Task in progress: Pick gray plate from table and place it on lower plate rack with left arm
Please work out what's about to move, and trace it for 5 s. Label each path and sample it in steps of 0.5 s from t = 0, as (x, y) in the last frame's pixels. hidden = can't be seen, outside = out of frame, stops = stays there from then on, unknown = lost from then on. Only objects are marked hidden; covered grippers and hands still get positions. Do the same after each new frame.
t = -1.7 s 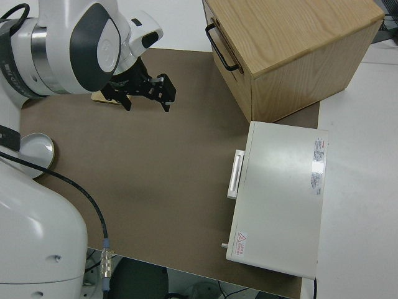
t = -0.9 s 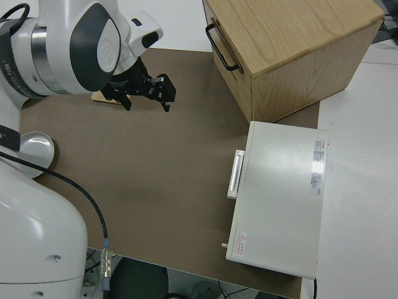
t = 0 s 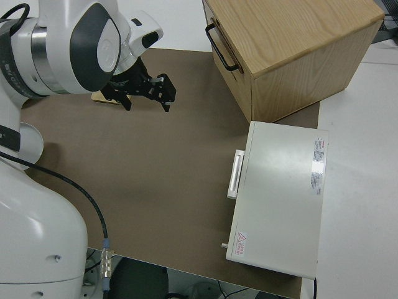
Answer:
gray plate: (21, 147) (3, 133) hidden hidden hidden hidden hidden hidden hidden hidden hidden

